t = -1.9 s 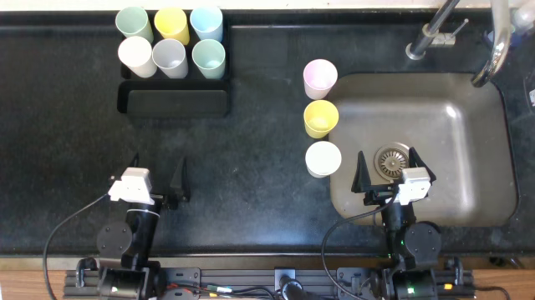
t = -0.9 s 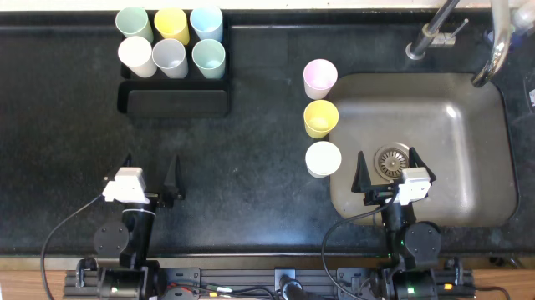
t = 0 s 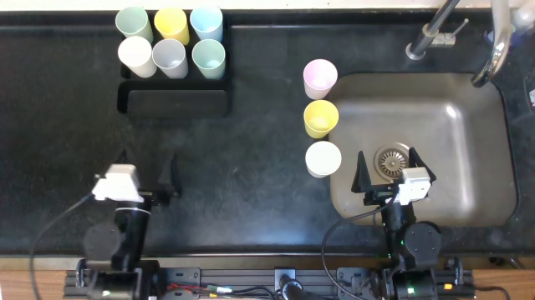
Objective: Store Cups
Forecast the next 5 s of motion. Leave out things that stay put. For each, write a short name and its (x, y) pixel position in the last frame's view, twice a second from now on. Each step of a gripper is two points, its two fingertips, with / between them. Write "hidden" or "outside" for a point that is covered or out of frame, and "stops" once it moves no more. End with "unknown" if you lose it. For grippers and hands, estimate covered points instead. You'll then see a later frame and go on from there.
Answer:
pink cup: (320, 79) (320, 79) (320, 79) (320, 79) (320, 80) (318, 81) (222, 36) (101, 64) (120, 80) (129, 87) (130, 89)
robot's left gripper: (123, 146)/(168, 148) (142, 76)/(195, 80) (249, 69)/(297, 70) (271, 82)/(310, 82) (280, 80)/(315, 78) (298, 81)/(300, 81) (259, 19)/(260, 19) (80, 71)/(81, 70) (104, 89)/(105, 89) (108, 87)/(109, 87) (110, 89)/(114, 87)

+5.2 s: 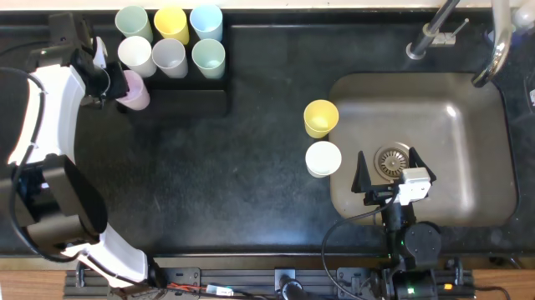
yellow cup: (321, 118) (321, 118) (321, 118) (321, 118) (271, 103) (209, 84) (146, 65) (145, 79) (158, 82) (164, 89) (166, 93)
robot's left gripper: (106, 91)/(120, 86) (91, 57)/(139, 41) (264, 110)/(308, 111) (283, 117)/(320, 118) (294, 119)/(312, 118) (291, 101)/(291, 101) (130, 74)/(130, 74) (141, 93)/(141, 92) (156, 95)/(156, 94) (161, 102)/(161, 102) (163, 110)/(164, 101)

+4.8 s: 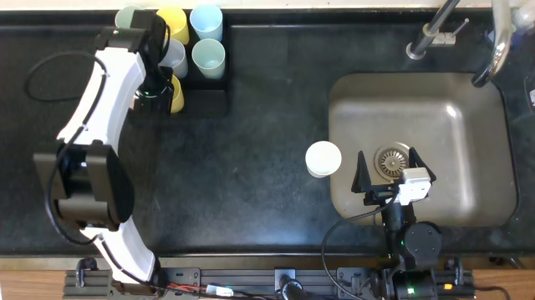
robot's left gripper: (163, 105)/(163, 104) (154, 113)/(156, 80) outside (95, 105)/(152, 110) (121, 143)/(169, 146) (132, 151)/(177, 154) stops
robot's right gripper: (364, 153)/(412, 150) (364, 153)/(412, 150) (364, 153)/(412, 150) (364, 153)/(412, 150) (364, 153)/(412, 150) (364, 153)/(412, 150) (364, 153)/(412, 150) (363, 153)/(410, 149) (353, 137)/(400, 127) (333, 171)/(374, 158) (329, 160)/(362, 151)

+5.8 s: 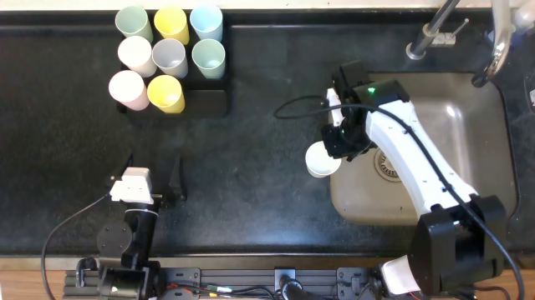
white cup: (323, 159) (312, 128) (274, 103) (211, 92) (212, 93) (212, 90) (209, 90) (206, 91) stops
robot's right gripper: (335, 153)/(345, 150) (336, 157)/(336, 157) (280, 67)/(280, 67) (229, 95)/(230, 95) (234, 94)/(234, 94) (232, 94)/(237, 92) (224, 88)/(244, 80) (320, 43)/(375, 24) (356, 137)/(409, 121) (356, 146)/(409, 132) (353, 158)/(400, 148)

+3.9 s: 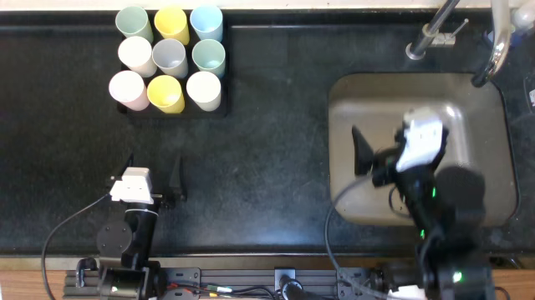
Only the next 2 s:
robot's right gripper: (357, 131)/(411, 115) (356, 143)/(410, 129) (352, 157)/(400, 147) stops

